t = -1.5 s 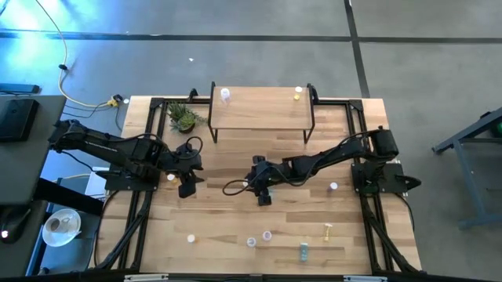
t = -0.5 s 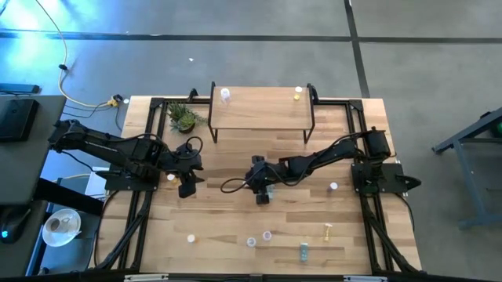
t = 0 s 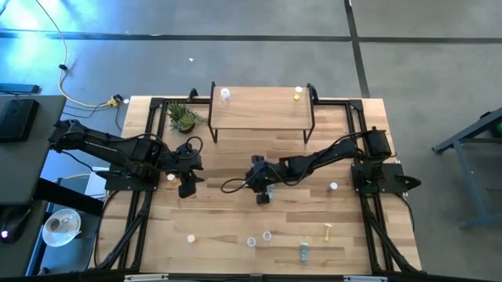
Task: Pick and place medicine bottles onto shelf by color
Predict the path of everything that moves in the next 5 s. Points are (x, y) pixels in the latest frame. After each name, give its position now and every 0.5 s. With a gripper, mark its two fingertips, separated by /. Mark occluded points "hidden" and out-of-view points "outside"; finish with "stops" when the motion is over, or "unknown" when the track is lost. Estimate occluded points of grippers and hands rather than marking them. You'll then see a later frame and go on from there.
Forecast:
orange bottle with white cap: (247, 186) (257, 149) (266, 111) (274, 87) (275, 87) (272, 92) (272, 96) stops
robot's right gripper: (245, 186)/(245, 180) (245, 168)/(245, 162) (257, 114)/(260, 108) (276, 83)/(280, 78) (272, 89)/(275, 86) (272, 93)/(275, 89) (271, 97)/(275, 93) (272, 99)/(276, 94) (271, 95)/(275, 89) (268, 94)/(272, 87) (272, 122)/(275, 114)

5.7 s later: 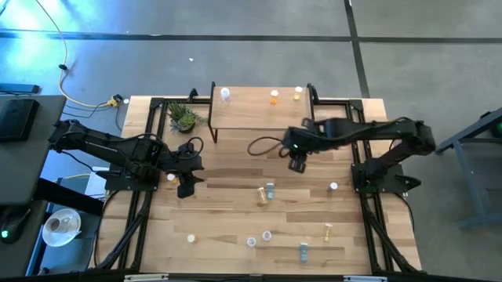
robot's left gripper: (204, 170)/(204, 180) (216, 169)/(215, 180) (229, 173)/(229, 184) (244, 178)/(244, 189) (259, 179)/(257, 190) (255, 174)/(254, 186) stops
robot's right gripper: (291, 152)/(293, 144) (292, 160)/(296, 153) (288, 171)/(291, 164) (289, 176)/(292, 168) (288, 172)/(292, 164) (306, 171)/(312, 165) (315, 182)/(321, 177) (322, 197)/(328, 194) (325, 206)/(331, 203) (329, 198)/(336, 195) (327, 193)/(334, 190)

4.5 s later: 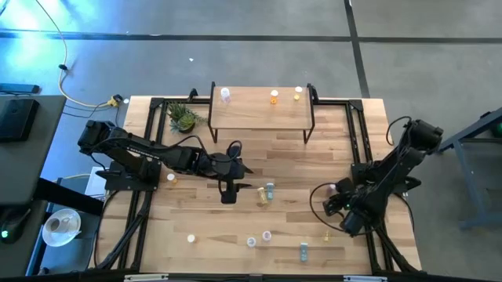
dark purple bottle with white cap: (332, 187) (332, 187) (331, 188) (330, 188) hidden hidden hidden (267, 189) (261, 187) stops
robot's left gripper: (252, 173)/(251, 185) (252, 173)/(251, 185) (252, 173)/(251, 185) (252, 173)/(251, 185) (248, 174)/(247, 186) (245, 182)/(243, 193) (248, 182)/(246, 193) (257, 180)/(255, 192) (259, 179)/(257, 192) (260, 178)/(259, 191) (260, 181)/(260, 188)
robot's right gripper: (329, 198)/(336, 195) (327, 193)/(334, 190) (326, 190)/(331, 187) (326, 191)/(330, 189) (313, 194)/(316, 192) (296, 198)/(299, 195) (283, 197)/(285, 193) (268, 195)/(269, 190) (259, 191)/(260, 187) (254, 191)/(255, 186) (253, 188)/(254, 184)

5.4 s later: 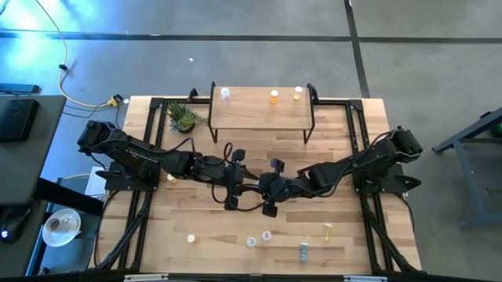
dark purple bottle with white cap: (257, 185) (258, 177) (261, 145) (254, 104) (251, 94) (249, 92) (249, 95) stops
robot's left gripper: (260, 181)/(260, 188) (261, 178)/(260, 185) (265, 140)/(266, 147) (253, 94)/(256, 99) (251, 87)/(255, 91) (248, 87)/(252, 91) (247, 90)/(252, 93) (249, 91)/(253, 94) (246, 89)/(251, 92) (246, 94)/(251, 96) (246, 94)/(251, 96)
robot's right gripper: (253, 189)/(254, 184) (260, 187)/(262, 177) (278, 161)/(281, 150) (290, 138)/(294, 128) (293, 129)/(298, 119) (296, 120)/(301, 111) stops

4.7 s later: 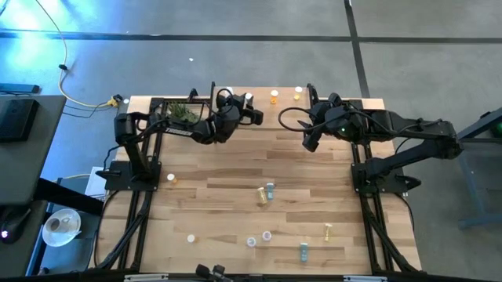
robot's left gripper: (246, 94)/(252, 96) (245, 93)/(250, 95) (246, 94)/(252, 96) (244, 93)/(252, 96) (244, 90)/(253, 94) (243, 87)/(252, 92) (239, 99)/(247, 108) (235, 119)/(241, 129) (232, 145)/(236, 155) (219, 151)/(224, 160) (214, 154)/(218, 163)
robot's right gripper: (298, 120)/(304, 111) (298, 120)/(304, 111) (298, 120)/(304, 111) (298, 120)/(304, 111) (298, 120)/(304, 111) (297, 122)/(303, 113) (302, 132)/(307, 124) (300, 150)/(305, 143) (281, 172)/(285, 164) (270, 177)/(273, 169) (264, 174)/(267, 166)

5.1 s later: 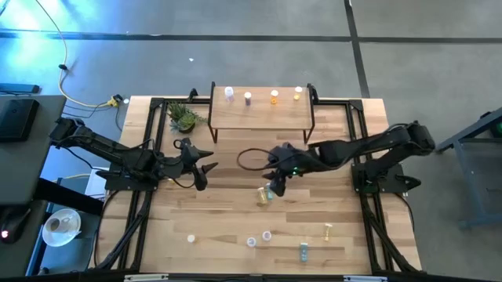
robot's right gripper: (263, 176)/(266, 167) (260, 187)/(263, 179) (259, 190)/(263, 183) (258, 189)/(263, 183) (258, 189)/(263, 183) (258, 193)/(263, 186) (260, 191)/(265, 184) (272, 184)/(276, 175) (300, 181)/(307, 174) (318, 204)/(327, 200) (323, 227)/(332, 224)

